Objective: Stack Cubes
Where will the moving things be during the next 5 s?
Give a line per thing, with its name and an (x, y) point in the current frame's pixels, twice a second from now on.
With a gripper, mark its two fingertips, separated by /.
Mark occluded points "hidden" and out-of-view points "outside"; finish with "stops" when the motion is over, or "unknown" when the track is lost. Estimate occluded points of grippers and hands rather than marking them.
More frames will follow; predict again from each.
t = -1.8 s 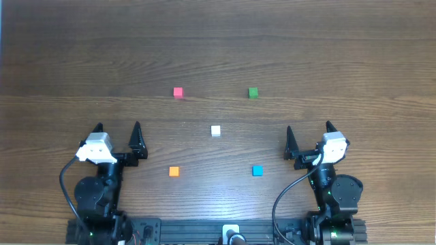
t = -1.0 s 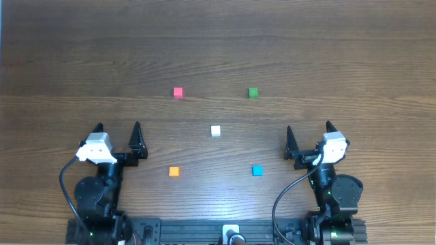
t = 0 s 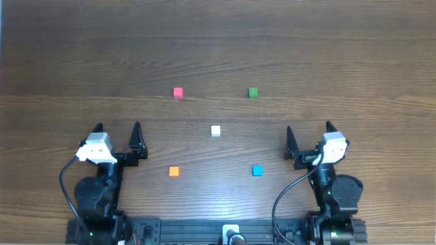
robot's left gripper: (103, 125)/(137, 123) (103, 125)/(137, 123) (118, 120)/(149, 120) (147, 67)/(181, 66) (166, 91)/(194, 89) (168, 96)/(191, 94) (174, 96)/(184, 95) (184, 100)/(190, 100) (221, 120)/(228, 119) (221, 125)/(229, 124) (214, 128)/(221, 127)

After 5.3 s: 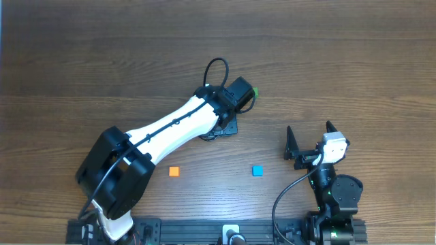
robot's left gripper: (214, 130)/(221, 129) (214, 131)/(221, 130) (214, 131)/(221, 130) (214, 130)/(221, 130) (213, 129)/(220, 128) (213, 129)/(220, 128) (213, 130)/(220, 129) (202, 132)/(231, 127) (194, 128)/(228, 122) (175, 151)/(208, 147) (166, 166)/(195, 162)

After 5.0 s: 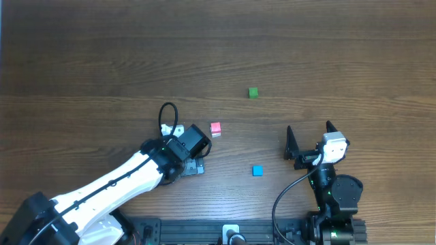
robot's left gripper: (166, 166)/(195, 162) (168, 174)/(192, 170) (171, 175)/(187, 172) (172, 174)/(186, 172) (170, 173)/(183, 171) (172, 172)/(180, 171) (176, 168)/(183, 167) (211, 120)/(219, 118) (214, 124)/(221, 122) stops

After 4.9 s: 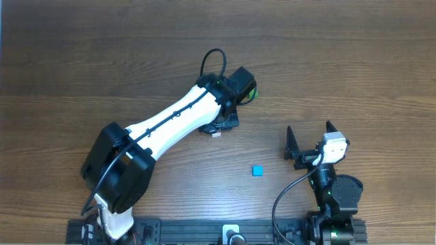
robot's left gripper: (213, 127)/(221, 125) (213, 126)/(220, 125) (212, 127)/(222, 125) (201, 124)/(231, 119) (165, 55)/(202, 43) (101, 92)/(134, 84) (105, 120)/(140, 120) (108, 123)/(143, 125) stops

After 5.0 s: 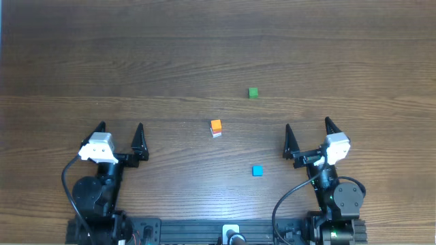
robot's right gripper: (289, 125)/(325, 118) (298, 115)/(340, 105) (254, 66)/(290, 59) (240, 81)/(270, 82) (243, 91)/(272, 90) (242, 94)/(271, 91) (242, 96)/(267, 94) (248, 97)/(262, 96) (253, 96)/(256, 96) (240, 98)/(244, 97) (223, 114)/(228, 114)

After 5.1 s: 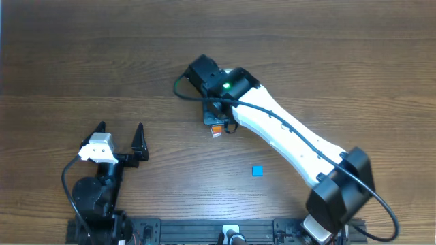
robot's right gripper: (221, 116)/(226, 115) (213, 122)/(217, 122) (212, 127)/(216, 126) (215, 125)/(219, 125) (213, 123)/(217, 123) (213, 124)/(218, 124) (211, 125)/(221, 126) (199, 124)/(231, 125) (212, 137)/(250, 135) (236, 164)/(269, 166) (239, 168)/(270, 171)

